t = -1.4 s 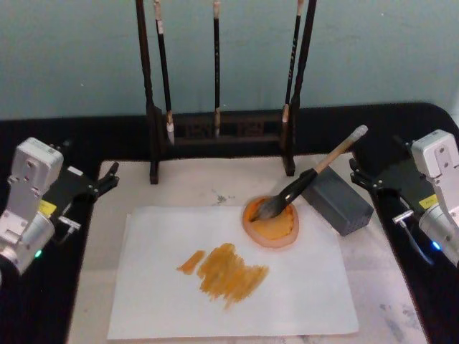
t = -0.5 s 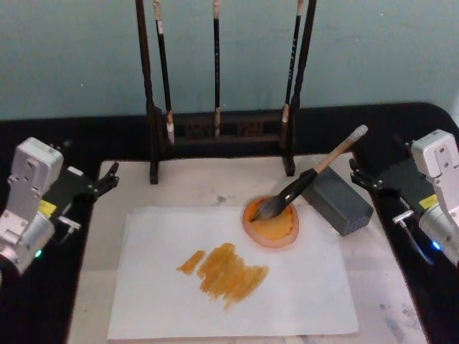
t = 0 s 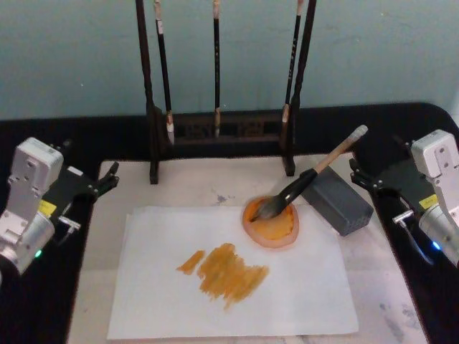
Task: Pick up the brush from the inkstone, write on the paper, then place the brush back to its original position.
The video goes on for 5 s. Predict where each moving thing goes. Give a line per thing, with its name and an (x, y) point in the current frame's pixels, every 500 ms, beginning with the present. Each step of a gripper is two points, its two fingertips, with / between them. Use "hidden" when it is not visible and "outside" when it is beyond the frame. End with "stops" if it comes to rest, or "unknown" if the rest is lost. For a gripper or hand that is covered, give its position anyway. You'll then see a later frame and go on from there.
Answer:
large calligraphy brush with wooden handle: (305, 178) (305, 178) (305, 178) (305, 178) (305, 178) (305, 179) (305, 179) (305, 180) (305, 175) (304, 167) (304, 159)
robot's right gripper: (351, 160)/(393, 136) (362, 157)/(405, 141) (380, 150)/(399, 166) (358, 134)/(371, 155) (343, 125)/(356, 147) (340, 123)/(352, 144) (341, 126)/(350, 141) (345, 132)/(348, 137) (346, 133)/(348, 137) (348, 116)/(350, 120) (341, 100)/(344, 103)

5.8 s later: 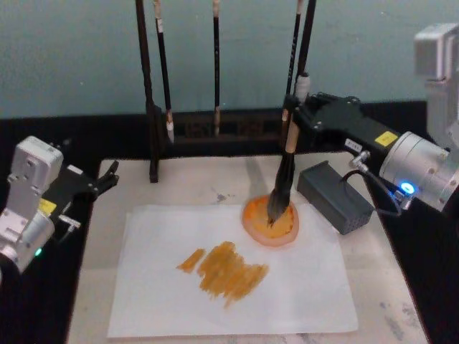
large calligraphy brush with wooden handle: (288, 156) (288, 158) (283, 161) (249, 181) (233, 211) (241, 219) (256, 207) (253, 205) (240, 212) (230, 217) (236, 212)
robot's right gripper: (287, 96)/(294, 92) (283, 99)/(289, 95) (276, 99)/(282, 93) (231, 125)/(237, 118) (214, 163)/(219, 155) (222, 172)/(228, 165) (240, 158)/(246, 151) (229, 145)/(235, 137) (195, 160)/(201, 152) (216, 172)/(221, 164) (246, 161)/(252, 154)

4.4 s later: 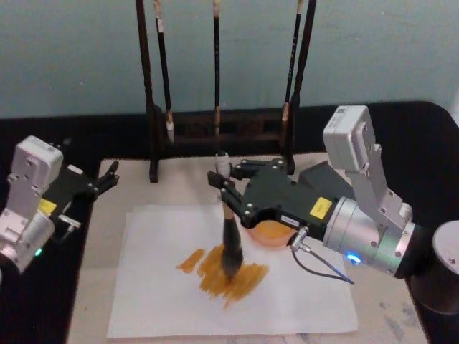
large calligraphy brush with wooden handle: (229, 219) (235, 213) (242, 207) (245, 198) (237, 182) (238, 176) (249, 147) (281, 136) (304, 157) (306, 166) (310, 178)
robot's right gripper: (210, 173)/(216, 165) (241, 164)/(247, 157) (247, 157)/(253, 150) (231, 143)/(237, 136) (225, 127)/(232, 120) (226, 128)/(232, 121) (261, 72)/(268, 68) (320, 66)/(324, 67) (348, 99)/(352, 102) (353, 114)/(356, 117) (353, 129)/(355, 132)

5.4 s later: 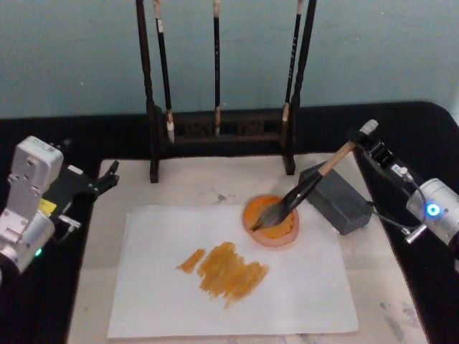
robot's right gripper: (353, 131)/(356, 135) (345, 128)/(347, 132) (348, 131)/(351, 135) (347, 139)/(349, 143) (347, 143)/(349, 147) (347, 143)/(350, 148) (344, 136)/(351, 152) (342, 131)/(353, 157) (354, 135)/(364, 162) (376, 143)/(387, 170) (365, 118)/(397, 128)

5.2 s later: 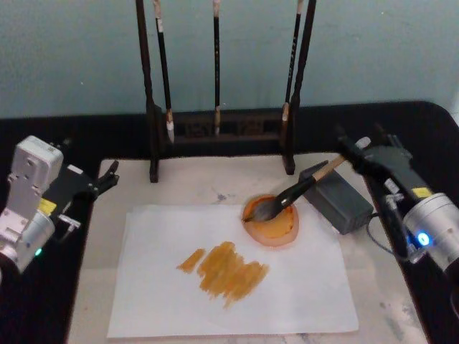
robot's right gripper: (335, 127)/(374, 125) (313, 170)/(356, 154) (314, 187)/(357, 171) stops

